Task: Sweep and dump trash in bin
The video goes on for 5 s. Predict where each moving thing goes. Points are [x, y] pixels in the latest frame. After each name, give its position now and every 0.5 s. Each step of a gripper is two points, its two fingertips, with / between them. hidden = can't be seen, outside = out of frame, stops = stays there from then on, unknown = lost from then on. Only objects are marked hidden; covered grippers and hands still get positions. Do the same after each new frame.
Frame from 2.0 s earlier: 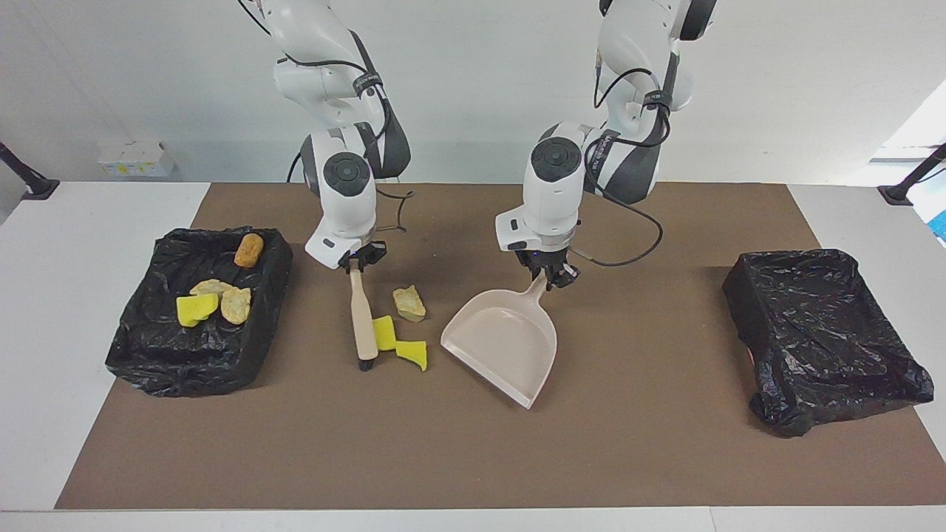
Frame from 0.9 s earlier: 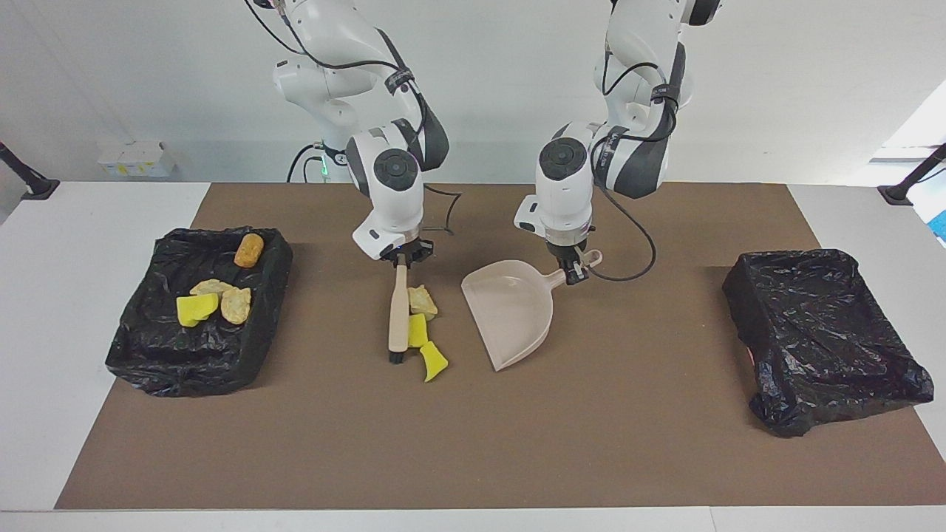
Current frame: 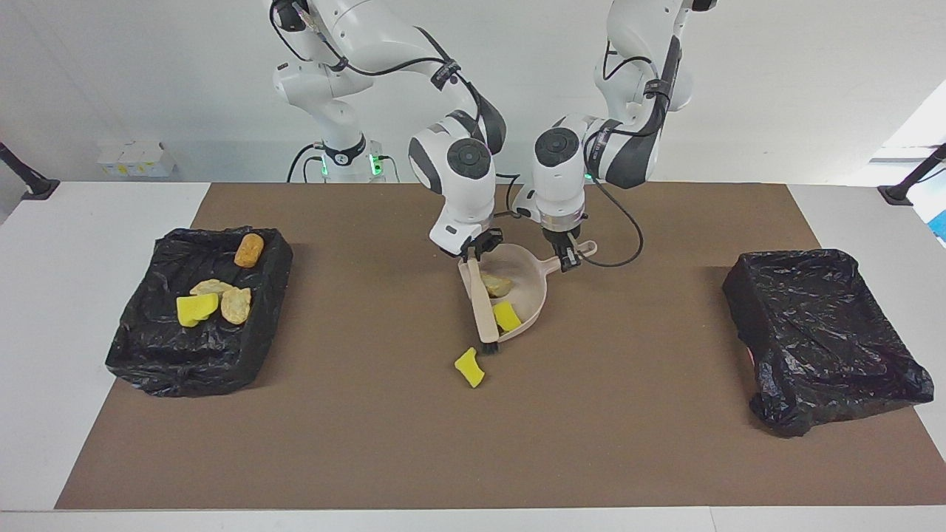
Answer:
beige hand brush: [480, 303] [450, 316] [415, 353] [439, 358] [479, 342] [489, 308] [494, 280] [494, 258] [500, 252] [510, 252] [485, 247]
yellow sponge piece: [506, 316] [478, 323] [442, 357] [458, 344] [489, 318] [497, 292] [496, 282] [492, 279] [488, 280] [480, 288] [474, 286]
yellow sponge piece: [470, 366] [459, 379] [444, 384] [466, 373] [503, 350] [513, 319] [516, 301] [514, 297] [512, 300] [511, 307] [506, 307]
piece of bread: [495, 284] [494, 287] [499, 298] [503, 299] [506, 298] [511, 285] [514, 278] [513, 277] [508, 280] [502, 285] [497, 283]
robot's right gripper: [466, 261]/[476, 259] [435, 270]/[446, 269] [391, 305]/[403, 303] [395, 328]/[406, 324] [454, 298]/[464, 293] [462, 267]/[472, 262] [466, 232]/[476, 229] [470, 209]/[480, 206] [476, 201]/[486, 198] [495, 206]/[506, 203] [472, 198]/[483, 195]

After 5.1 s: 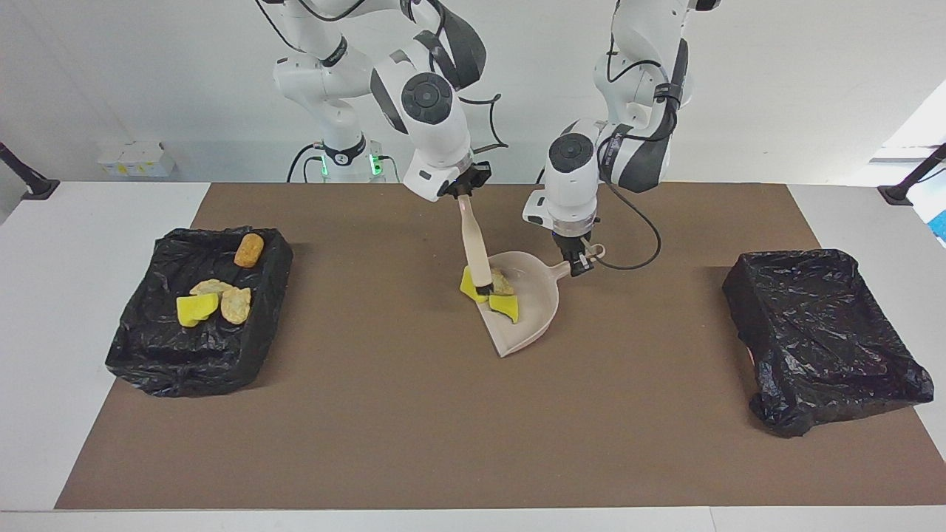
beige hand brush: [475, 245] [423, 251] [421, 260] [445, 261] [469, 261] [496, 247] [501, 244] stops
beige dustpan: [519, 297] [525, 297] [532, 297] [545, 297] [588, 293] [670, 288] [741, 271] [806, 275] [861, 282] [889, 291] [896, 301]
yellow sponge piece: [473, 284] [479, 281] [486, 275] [498, 274] [538, 266] [615, 262] [694, 242] [760, 243] [811, 250] [823, 264] [800, 286]
yellow sponge piece: [504, 306] [508, 306] [513, 305] [526, 304] [567, 300] [655, 297] [732, 282] [797, 284] [852, 291] [877, 301] [885, 315]
piece of bread: [497, 282] [501, 281] [507, 279] [522, 278] [561, 272] [640, 269] [716, 256] [781, 259] [836, 263] [857, 272] [845, 289]
robot's left gripper: [569, 264]/[575, 274] [574, 266]/[580, 277] [582, 270]/[587, 281] [599, 272]/[605, 284] [647, 268]/[654, 281] [729, 252]/[739, 264] [794, 243]/[806, 255] [864, 252]/[876, 264] [938, 264]/outside outside outside
robot's right gripper: [460, 196]/[471, 194] [410, 199]/[421, 198] [409, 214]/[420, 213] [435, 219]/[445, 218] [460, 221]/[470, 220] [486, 209]/[496, 209] [481, 206]/[509, 205] [440, 191]/[482, 190] [387, 196]/[433, 192] [292, 205]/[342, 200] [234, 210]/[287, 212]

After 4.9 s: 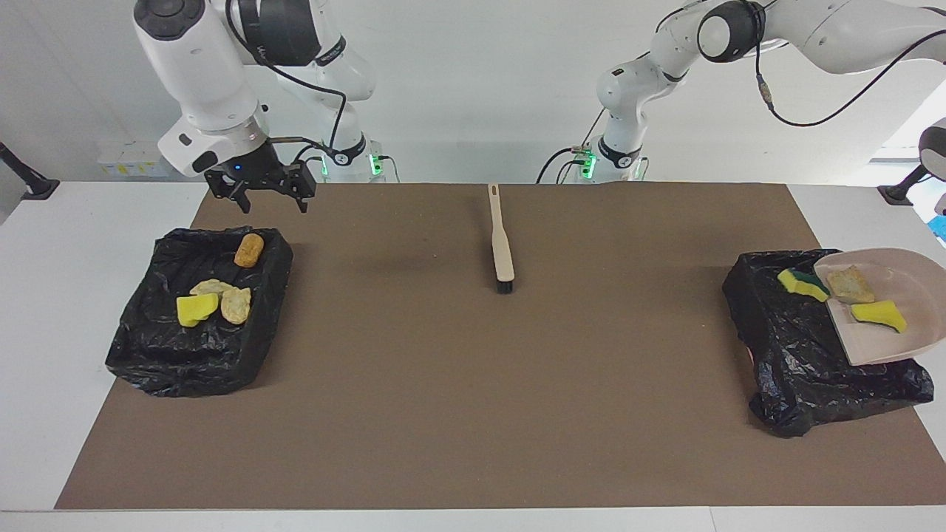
beige dustpan: [893, 301] [906, 301] [916, 300] [917, 298] [919, 299] [887, 312] [811, 337] [738, 358] [671, 384] [622, 396] [594, 400]
yellow sponge piece: [803, 284] [794, 291] [787, 297] [782, 300] stops
yellow sponge piece: [879, 315] [902, 316] [909, 316] [888, 317] [865, 320] [851, 322] stops
piece of bread: [850, 284] [833, 303] [816, 322] [807, 335] [807, 335] [807, 335] hidden hidden hidden [807, 335] [807, 335]
robot's left gripper: outside outside outside outside outside outside [890, 283]/[904, 296] [787, 310]/[802, 321] [685, 327]/[701, 335] [615, 323]/[631, 326] [574, 325]/[590, 325]
robot's right gripper: [248, 209]/[300, 209] [224, 211]/[277, 213] [230, 204]/[281, 207] stops

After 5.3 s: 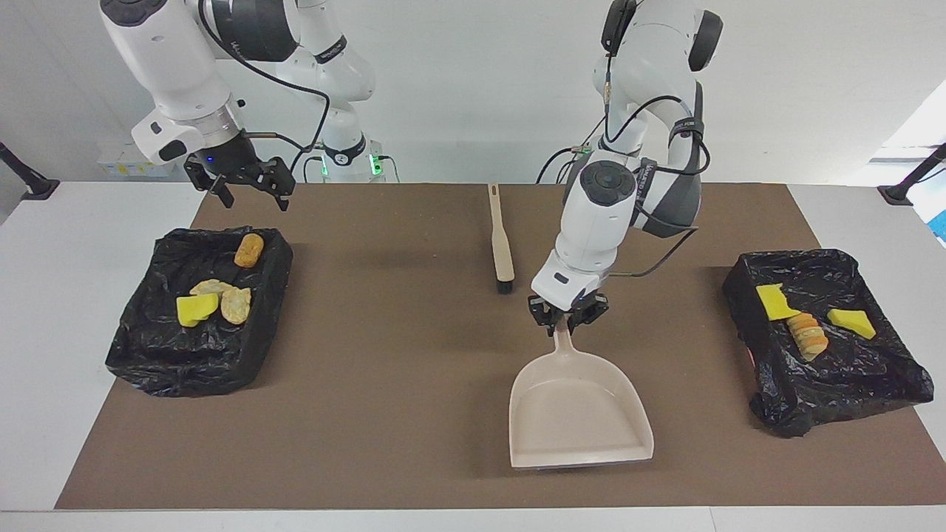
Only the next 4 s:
beige dustpan: [576, 403] [533, 402] [519, 391] stops
robot's left gripper: [552, 332]/[568, 332] [517, 336]/[533, 337] [510, 330]/[524, 330] [504, 328]/[531, 329] [537, 315]/[581, 312] [625, 266]/[674, 267] [681, 216]/[735, 220] [734, 180]/[792, 183] [755, 182]/[812, 185]

